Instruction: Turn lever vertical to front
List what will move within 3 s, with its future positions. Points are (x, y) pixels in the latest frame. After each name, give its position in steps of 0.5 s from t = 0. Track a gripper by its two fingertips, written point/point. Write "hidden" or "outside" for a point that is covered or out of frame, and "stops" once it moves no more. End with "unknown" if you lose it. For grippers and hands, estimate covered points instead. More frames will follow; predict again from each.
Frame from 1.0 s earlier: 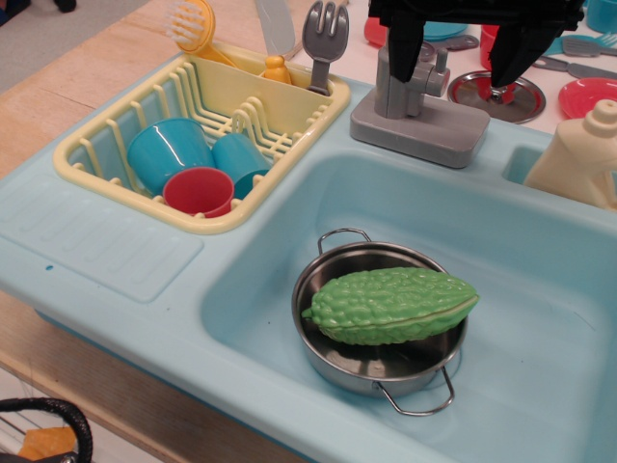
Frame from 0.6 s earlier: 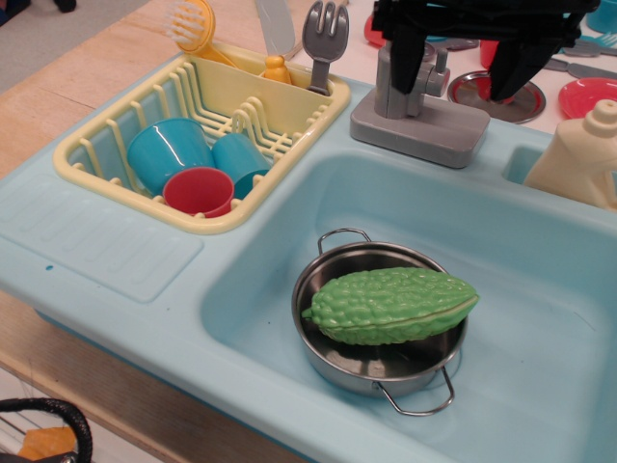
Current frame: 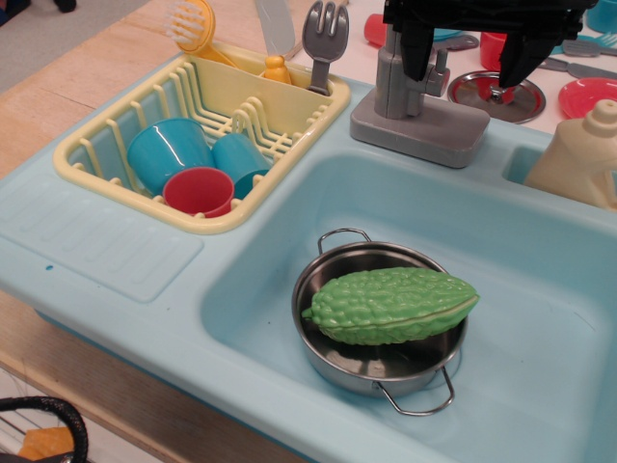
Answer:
black robot gripper: (415, 80)/(506, 88) (423, 76)/(491, 82) (428, 75)/(473, 79) (428, 78)/(452, 80) (423, 87)/(444, 88) (416, 116)/(436, 116) (398, 185)/(415, 185)

